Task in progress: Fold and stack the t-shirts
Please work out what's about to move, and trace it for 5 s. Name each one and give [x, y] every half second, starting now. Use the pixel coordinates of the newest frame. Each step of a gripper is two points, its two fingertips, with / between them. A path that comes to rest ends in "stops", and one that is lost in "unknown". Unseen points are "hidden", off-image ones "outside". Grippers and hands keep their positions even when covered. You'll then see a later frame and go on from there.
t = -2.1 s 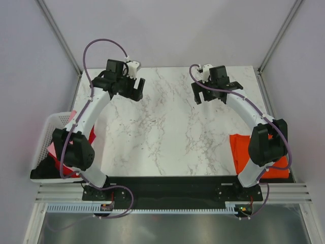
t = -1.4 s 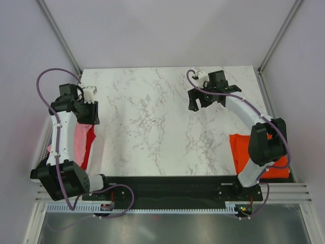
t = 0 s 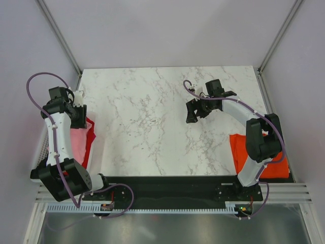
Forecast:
pink t-shirt: [70, 142] [70, 142] [69, 137] [97, 80] [125, 113] [154, 123] [160, 128] [153, 130] [166, 125] [178, 121] [178, 121]
robot's left gripper: [79, 127]/[86, 127] [82, 129]/[87, 129] [82, 117]/[82, 117] [72, 63]/[72, 63] [133, 89]/[133, 89] [151, 98]/[151, 98] [166, 105]/[166, 105] [155, 101]/[155, 101] [181, 98]/[182, 99] [153, 91]/[160, 97] [135, 106]/[142, 111]
robot's right gripper: [187, 122]/[195, 116] [186, 122]/[195, 116] [188, 118]/[197, 110] [188, 85]/[200, 80] [190, 91]/[200, 87] [193, 102]/[202, 92] [195, 107]/[205, 95] [196, 106]/[206, 94] [199, 111]/[209, 98] [192, 134]/[193, 119] [188, 138]/[186, 126]

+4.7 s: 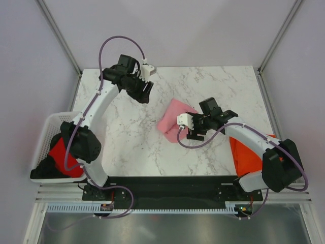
pink t-shirt: [178, 121] [178, 121] [178, 120] [176, 111] [176, 104] [179, 111] [179, 111] [179, 111] [182, 108] [189, 113] [192, 118]
robot's left gripper: [142, 97]/[149, 102] [129, 103]/[137, 107] [125, 101]/[133, 105] [126, 101]/[134, 105] [134, 97]/[139, 100] [160, 125]/[164, 128] [169, 131]/[173, 136] [169, 133]/[171, 135] [163, 128]/[163, 128] [135, 116]/[135, 116] [153, 113]/[156, 117]
robot's right gripper: [190, 138]/[189, 124] [187, 138]/[185, 126] [186, 132]/[186, 132] [173, 74]/[173, 74] [189, 63]/[189, 63] [208, 81]/[208, 81] [208, 84]/[208, 84] [208, 85]/[208, 85] [210, 84]/[210, 84] [218, 94]/[218, 94] [213, 110]/[213, 110]

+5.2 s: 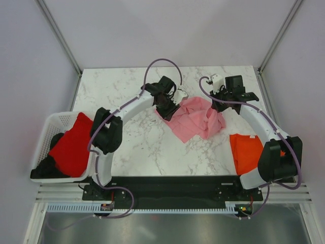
pink t-shirt: [193, 118] [193, 118] [193, 118] [187, 114] [177, 109] [176, 112] [178, 123] [179, 126] stops
robot's left gripper: [167, 116]/[169, 120] [172, 118]/[175, 121] [170, 119]/[173, 122] [169, 121]/[169, 121] [140, 87]/[140, 87] [131, 85]/[131, 85] [142, 99]/[142, 99] [140, 103]/[140, 103] [137, 105]/[137, 105] stops
robot's right gripper: [213, 107]/[213, 107] [213, 107]/[213, 107] [213, 107]/[213, 107] [213, 105]/[213, 105] [209, 91]/[209, 91] [212, 91]/[212, 91] [217, 99]/[224, 97] [195, 126]/[198, 118] [188, 140]/[188, 131] [189, 136]/[189, 134] [199, 114]/[199, 114]

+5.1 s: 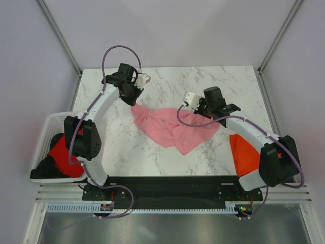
pink t-shirt: [178, 126] [179, 125] [179, 125] [179, 125] [179, 125] [179, 125] [179, 125] [179, 125] [179, 125] [181, 119] [181, 92]
robot's left gripper: [134, 104]/[134, 104] [134, 104]/[134, 104] [134, 105]/[134, 105] [134, 105]/[134, 105] [133, 105]/[133, 105] [134, 107]/[134, 107] [135, 107]/[135, 107] [136, 107]/[136, 107] [137, 107]/[137, 107] [135, 98]/[135, 98] [126, 64]/[126, 64]
robot's right gripper: [203, 109]/[203, 109] [200, 96]/[200, 94] [209, 93]/[212, 90] [199, 113]/[201, 110] [200, 97]/[204, 94] [200, 100]/[204, 99] [200, 107]/[204, 106] [200, 108]/[203, 107] [201, 108]/[201, 108] [204, 84]/[204, 84] [220, 47]/[220, 47]

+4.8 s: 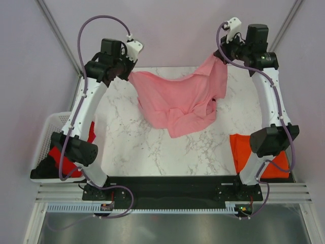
pink t-shirt: [182, 99] [179, 78] [172, 93] [196, 123] [184, 137] [178, 132] [176, 123] [174, 118] stops
robot's left gripper: [130, 72]/[130, 72] [119, 61]/[119, 61] [101, 71]/[101, 71] [85, 79]/[85, 79] [123, 93]/[123, 93] [132, 98]/[132, 98] [128, 86]/[128, 86] [128, 76]/[128, 76] [128, 78]/[128, 78] [127, 80]/[127, 80] [124, 77]/[124, 77]
robot's right gripper: [215, 53]/[215, 53] [231, 43]/[231, 43] [259, 52]/[259, 52] [293, 68]/[293, 68] [234, 68]/[234, 68] [204, 71]/[204, 71] [200, 64]/[200, 64] [202, 65]/[202, 65] [204, 69]/[204, 69] [210, 69]/[210, 69] [211, 76]/[211, 76]

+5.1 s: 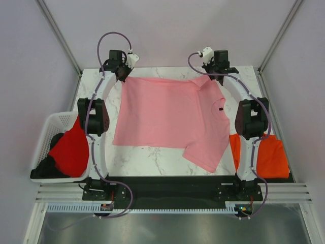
pink t-shirt: [174, 117] [174, 117] [174, 119] [174, 125] [174, 125] [174, 125] [174, 125] [174, 125] [174, 125] [174, 122] [172, 111]
robot's left gripper: [125, 77]/[125, 77] [125, 85]/[125, 85] [121, 82]/[121, 82] [121, 96]/[121, 96] [115, 78]/[122, 83] [114, 90]/[122, 93] [116, 91]/[124, 93] [117, 92]/[126, 93] [124, 92]/[126, 92] [125, 90]/[125, 90] [118, 70]/[118, 70]
robot's right gripper: [211, 73]/[211, 73] [211, 75]/[211, 75] [214, 79]/[214, 79] [211, 100]/[211, 100] [214, 86]/[219, 83] [217, 89]/[222, 88] [216, 91]/[220, 90] [216, 91]/[219, 91] [217, 91]/[218, 91] [217, 90]/[217, 90] [223, 73]/[223, 73]

